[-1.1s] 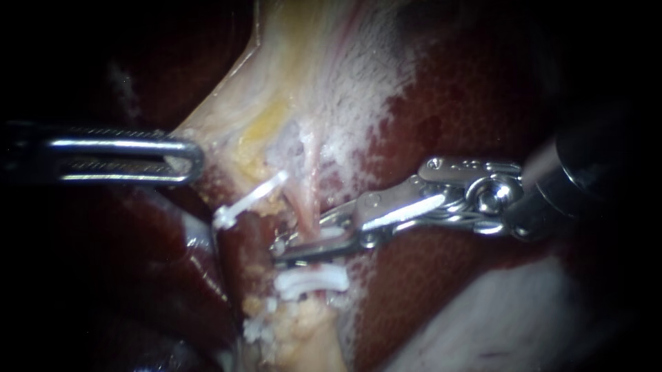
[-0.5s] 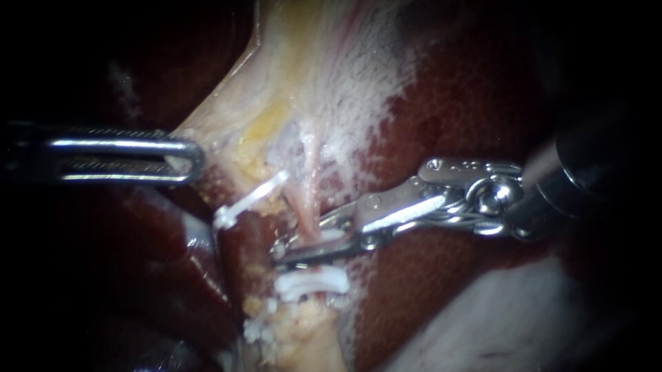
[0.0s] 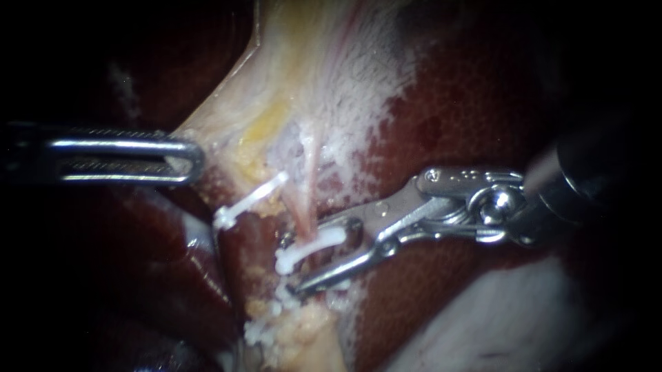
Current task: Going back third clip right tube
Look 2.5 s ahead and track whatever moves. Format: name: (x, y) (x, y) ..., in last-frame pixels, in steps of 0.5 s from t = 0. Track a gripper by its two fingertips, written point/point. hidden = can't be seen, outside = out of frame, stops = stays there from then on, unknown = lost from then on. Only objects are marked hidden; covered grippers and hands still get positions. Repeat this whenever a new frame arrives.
white surgical clip: (309, 249) (308, 247) (306, 245) (314, 239) (319, 239) (322, 240)
pale yellowish gallbladder: (277, 103) (276, 102) (276, 101) (280, 99) (286, 100) (292, 101)
left gripper: (204, 163)/(200, 155) (202, 160)/(198, 152) (200, 156)/(196, 148) (209, 155)/(204, 147) (229, 167)/(224, 159) (252, 183)/(247, 175)
right gripper: (284, 241)/(293, 292) (333, 219)/(337, 283) (375, 193)/(384, 260) (389, 187)/(401, 254) (392, 189)/(404, 256) (394, 190)/(405, 258)

